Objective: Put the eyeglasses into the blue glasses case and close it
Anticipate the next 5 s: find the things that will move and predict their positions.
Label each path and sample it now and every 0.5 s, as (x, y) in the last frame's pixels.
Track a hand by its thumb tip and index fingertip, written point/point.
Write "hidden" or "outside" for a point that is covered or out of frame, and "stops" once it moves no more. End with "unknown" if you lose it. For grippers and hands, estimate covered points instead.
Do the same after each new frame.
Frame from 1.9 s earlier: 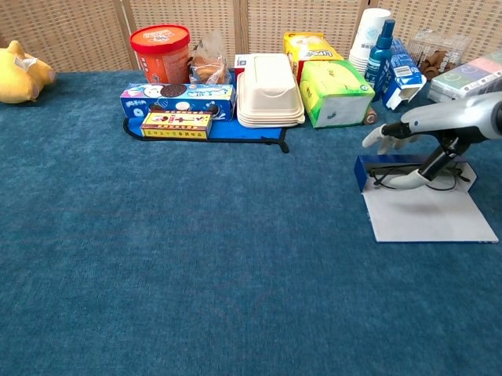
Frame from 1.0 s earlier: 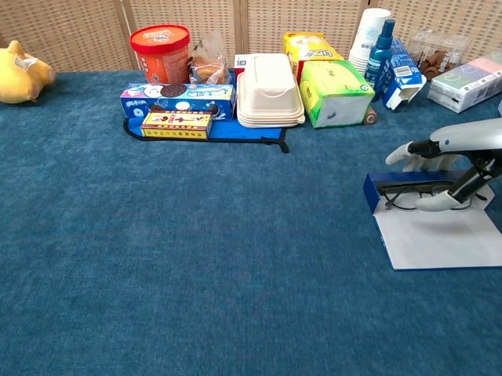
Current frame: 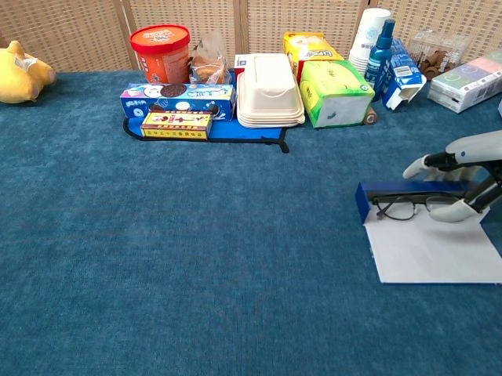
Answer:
blue glasses case: (430, 231) (426, 251) (418, 276) (413, 296) (413, 307) (415, 319) (416, 327) (415, 338) (414, 345) stops
dark-framed eyeglasses: (422, 208) (419, 225) (413, 246) (406, 263) (406, 275) (407, 285) (411, 292) (411, 303) (414, 309) stops
five-fingered robot hand: (431, 215)/(405, 175) (427, 230)/(401, 191) (424, 257)/(392, 211) (423, 279)/(384, 228) (414, 280)/(371, 226) (400, 297)/(357, 240) (420, 305)/(374, 245) (426, 317)/(377, 255) (426, 326)/(374, 260) (428, 296)/(370, 225) (464, 307)/(397, 209)

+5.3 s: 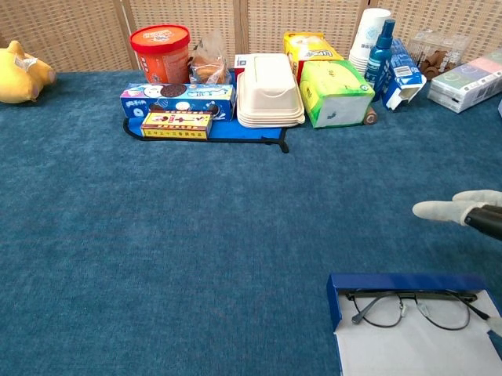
five-fingered robot hand: (488, 322)/(415, 210) (500, 350)/(454, 234) (500, 369)/(481, 261) (500, 374)/(493, 282) (500, 374)/(483, 296) (500, 374)/(470, 299) (500, 374)/(457, 297) (491, 374)/(442, 293) (478, 374)/(431, 283) (466, 374)/(423, 270) (457, 374)/(426, 289)

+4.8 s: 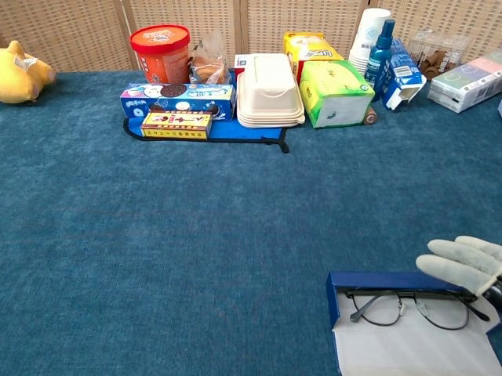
blue glasses case: (414, 340) (414, 335) (414, 334) (414, 334) (414, 331) (414, 319) (408, 297) (403, 278) (400, 270) (397, 265) (395, 262)
dark-framed eyeglasses: (413, 309) (413, 309) (413, 309) (413, 309) (413, 309) (409, 304) (405, 295) (401, 281) hidden hidden hidden
five-fingered robot hand: (459, 374)/(418, 262) (455, 374)/(438, 329) (455, 374)/(452, 350) (455, 374)/(464, 368) (455, 374)/(472, 374) (449, 372)/(476, 366) (438, 341)/(466, 332) (428, 310)/(454, 300) (417, 283)/(421, 262) (410, 260)/(396, 231) (408, 246)/(389, 217)

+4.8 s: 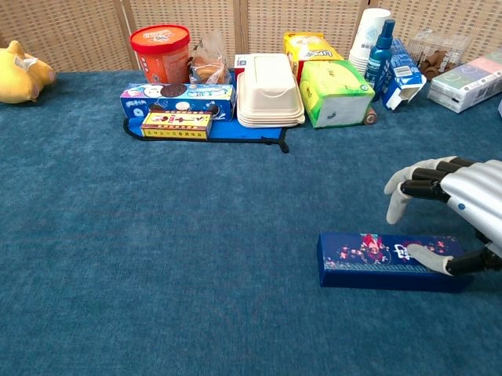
blue glasses case: (395, 262) (395, 262) (395, 262) (395, 262) (392, 260) (379, 231) (367, 194) (352, 186) (344, 192) stops
five-fingered robot hand: (409, 249)/(391, 222) (407, 241)/(386, 210) (414, 265)/(364, 184) (413, 283)/(356, 195) (402, 285)/(360, 227) (389, 255)/(355, 204) (374, 214)/(344, 169) (357, 204)/(331, 163) (356, 198)/(320, 131) (387, 174)/(352, 89) outside

